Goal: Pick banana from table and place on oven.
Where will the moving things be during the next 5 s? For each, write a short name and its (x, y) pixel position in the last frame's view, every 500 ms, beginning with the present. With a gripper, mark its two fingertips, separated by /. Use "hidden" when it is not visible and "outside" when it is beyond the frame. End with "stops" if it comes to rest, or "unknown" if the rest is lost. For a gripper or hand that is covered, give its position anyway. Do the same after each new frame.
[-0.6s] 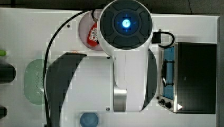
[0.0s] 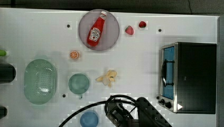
peeled yellow banana: (107, 78) (107, 78) (107, 78) (107, 78) (107, 78) hidden hidden hidden hidden hidden (175, 60)
gripper: outside/(119, 106) (128, 95)/(111, 78) (123, 84)/(110, 71) (119, 79)/(108, 68) (114, 85)/(104, 75) (111, 85)/(104, 77) (108, 79)/(105, 74) (110, 74)/(106, 70) (110, 70)/(104, 64) (129, 71)/(123, 63) (166, 71)/(160, 64)

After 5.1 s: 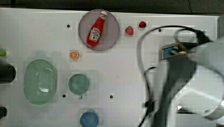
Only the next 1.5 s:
peeled yellow banana: (194, 56) (199, 87) (196, 84) (195, 82)
gripper: (180, 71)/(173, 64) (210, 90)/(204, 84) (219, 89)/(204, 77) (209, 83)/(192, 71)

